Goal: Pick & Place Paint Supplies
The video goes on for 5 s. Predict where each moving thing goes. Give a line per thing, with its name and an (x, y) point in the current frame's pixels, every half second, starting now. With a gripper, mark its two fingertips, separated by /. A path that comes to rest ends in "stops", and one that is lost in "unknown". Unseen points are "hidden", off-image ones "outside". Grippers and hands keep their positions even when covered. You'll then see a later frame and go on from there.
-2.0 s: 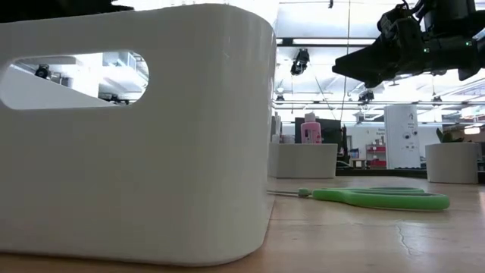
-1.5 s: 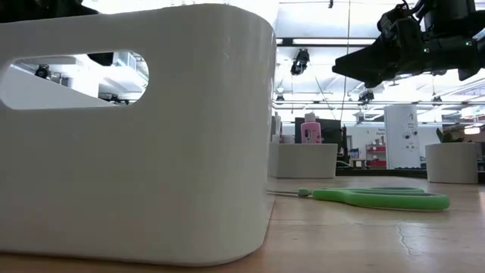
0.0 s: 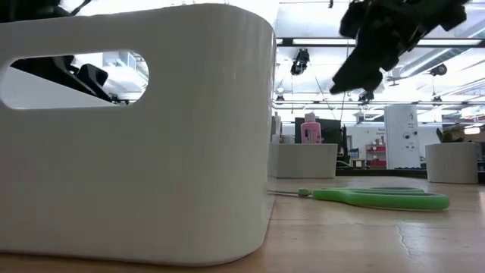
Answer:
green-handled scissors: (368, 198) (368, 198) (368, 198) (368, 198) (368, 198) (368, 198) (366, 196) (353, 193) (333, 189) (313, 186) (299, 184)
white plastic basket: (130, 136) (130, 136) (130, 136) (130, 136) (130, 136) (130, 136) (130, 136) (140, 138) (164, 142) (187, 146) (197, 147)
robot's right gripper: (337, 78)/(333, 89) (366, 111)/(367, 126) (408, 133)/(403, 145) (398, 156)/(394, 157) (395, 170)/(391, 167) (392, 197)/(388, 192) (389, 201)/(389, 196) (368, 199)/(375, 193) (341, 191)/(348, 186) (320, 176)/(326, 173) (305, 175)/(319, 175)

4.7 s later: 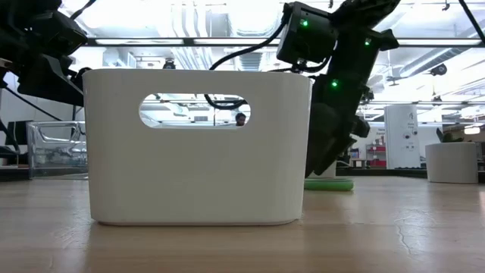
green-handled scissors: (305, 184) (295, 184) (289, 184) hidden hidden hidden hidden hidden hidden hidden hidden
robot's right gripper: (307, 170)/(318, 169) (302, 175)/(316, 175) (272, 177)/(284, 179) (228, 172)/(239, 176) (202, 169)/(212, 172) (200, 116)/(209, 121) (245, 53)/(250, 63) (332, 59)/(328, 70) (367, 76)/(361, 85) (385, 62)/(377, 72) (384, 64)/(377, 76)

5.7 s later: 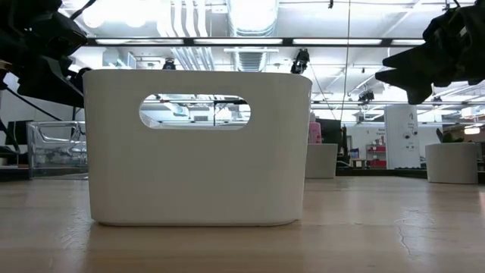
robot's left gripper: (109, 93)/(92, 89) (132, 57)/(123, 46) (150, 38)/(147, 25) (190, 71)/(191, 64) (210, 128)/(208, 127) (223, 144)/(221, 140) (215, 153)/(211, 148) (207, 164)/(204, 162) (200, 170)/(197, 168) (191, 174)/(189, 173) (194, 173)/(194, 173)

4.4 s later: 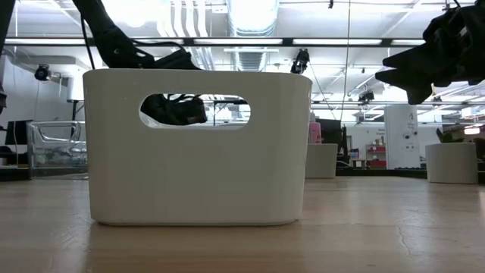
robot's left gripper: (191, 174)/(188, 173) (193, 173)/(193, 173) (199, 165)/(199, 165) (210, 134)/(211, 134) (212, 107)/(213, 106) (176, 75)/(178, 75) (135, 101)/(137, 101) (125, 127)/(127, 127) (127, 127)/(129, 127) (130, 138)/(132, 138) (129, 153)/(131, 153)

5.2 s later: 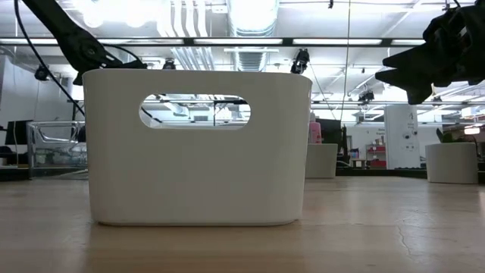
robot's left gripper: (127, 152)/(133, 152) (128, 138)/(137, 137) (157, 69)/(161, 63) outside outside outside (104, 4)/(104, 4) (122, 48)/(121, 48) stops

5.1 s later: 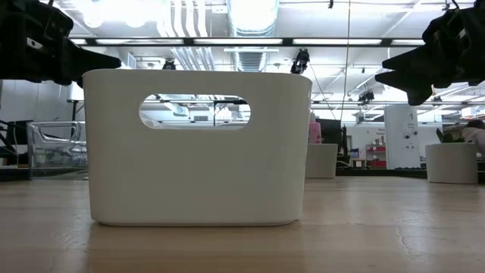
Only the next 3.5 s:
robot's left gripper: (121, 48)/(121, 48) (122, 48)/(121, 48) (130, 62)/(130, 61) (130, 62)/(130, 61) (130, 62)/(130, 61) (130, 62)/(130, 61) (130, 62)/(130, 61) (130, 78)/(130, 78)

